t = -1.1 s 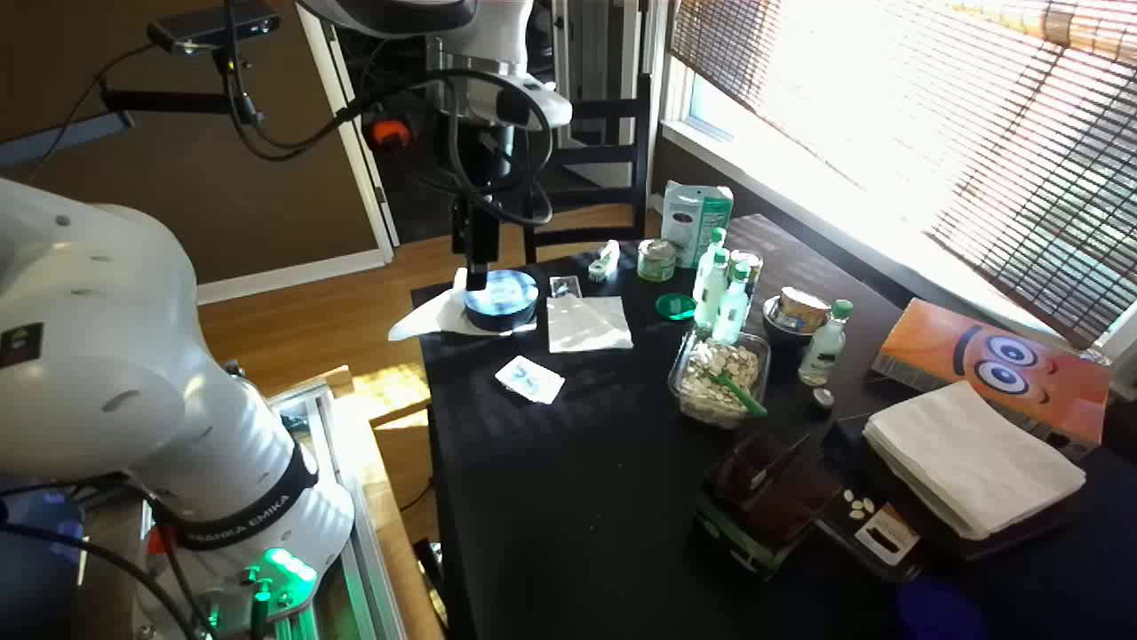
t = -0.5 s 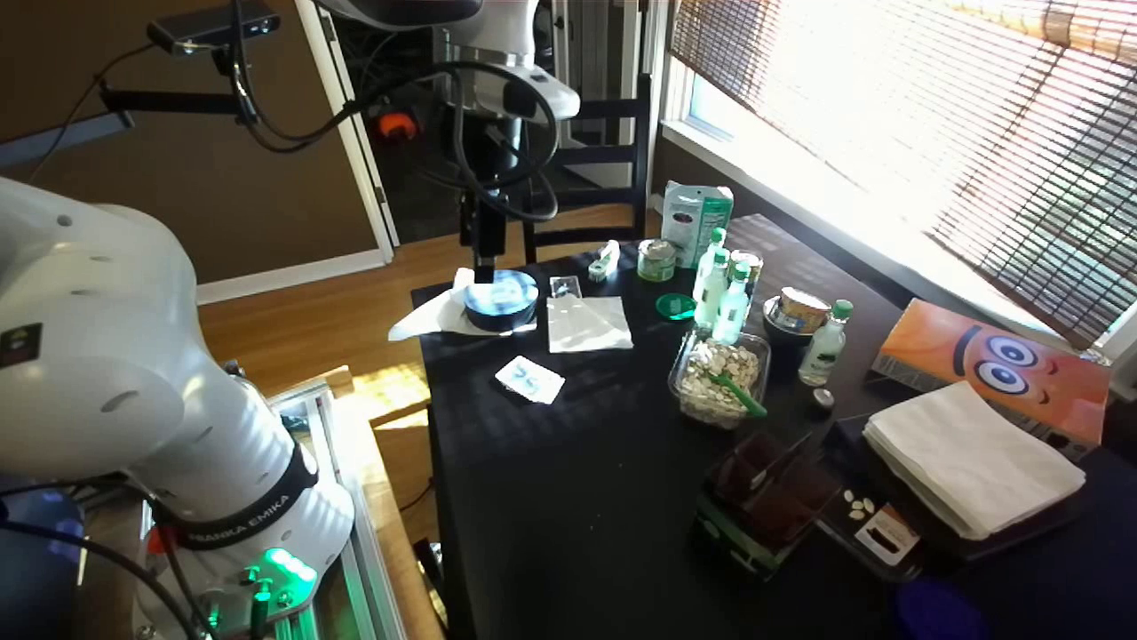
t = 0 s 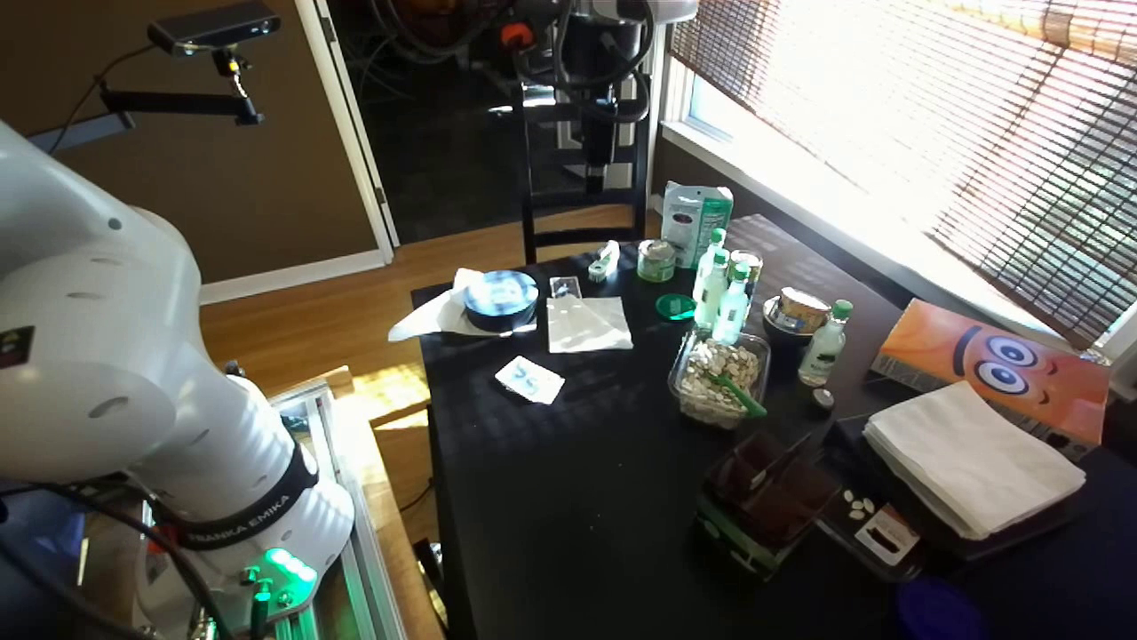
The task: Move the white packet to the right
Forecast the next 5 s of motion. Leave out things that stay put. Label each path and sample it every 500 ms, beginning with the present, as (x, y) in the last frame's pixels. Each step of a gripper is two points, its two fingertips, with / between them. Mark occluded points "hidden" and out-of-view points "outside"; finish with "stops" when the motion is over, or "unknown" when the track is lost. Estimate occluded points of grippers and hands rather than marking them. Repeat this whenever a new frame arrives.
white and green packet: (696, 226) (696, 226) (696, 226) (696, 226) (696, 226) (696, 226) (696, 226) (696, 226) (696, 228) (711, 205) (750, 174)
gripper: (596, 192)/(593, 162) (649, 143)/(643, 119) (650, 147)/(645, 123) (636, 140)/(652, 117) (658, 171)/(678, 151) (670, 181)/(689, 159) (675, 192)/(688, 165) (675, 205)/(684, 184) (681, 209)/(683, 202) (695, 183)/(695, 182) (753, 96)/(754, 94)

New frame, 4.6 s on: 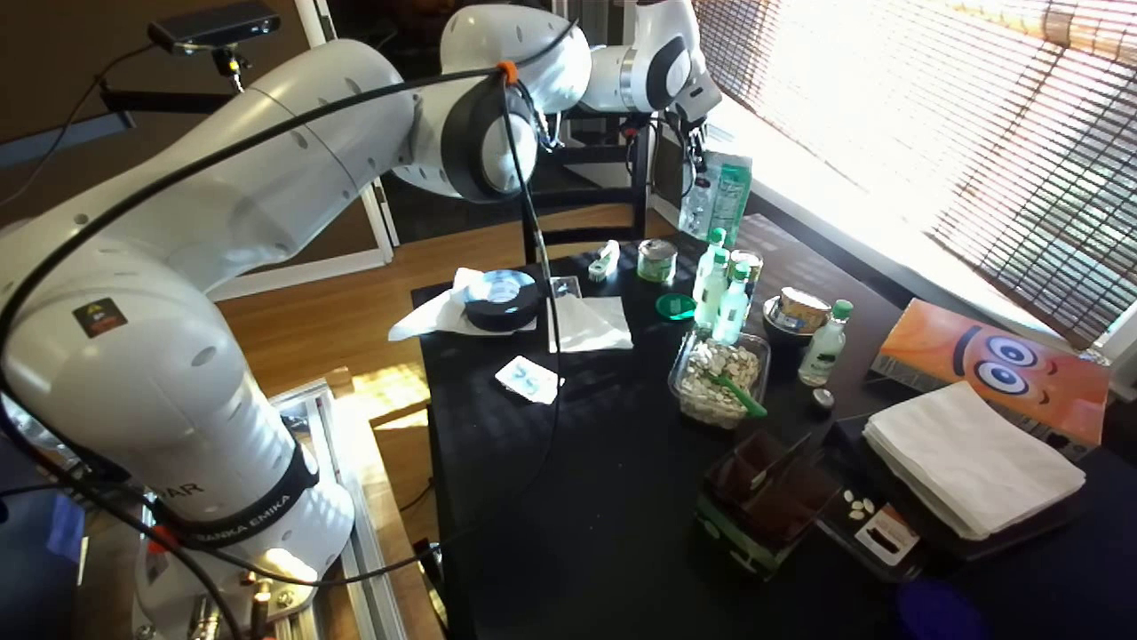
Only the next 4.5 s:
white and green packet: (714, 201) (759, 167) (803, 133) (865, 165) (925, 257) (916, 290) (909, 288) (901, 286) (894, 318) (880, 345)
gripper: (702, 168)/(702, 168) (770, 84)/(770, 82) (789, 91)/(790, 90) (857, 114)/(859, 113) (933, 201)/(935, 200) (934, 229)/(936, 228) (935, 243)/(937, 242) (900, 236)/(901, 235) (887, 272)/(888, 271) (873, 291)/(880, 288)

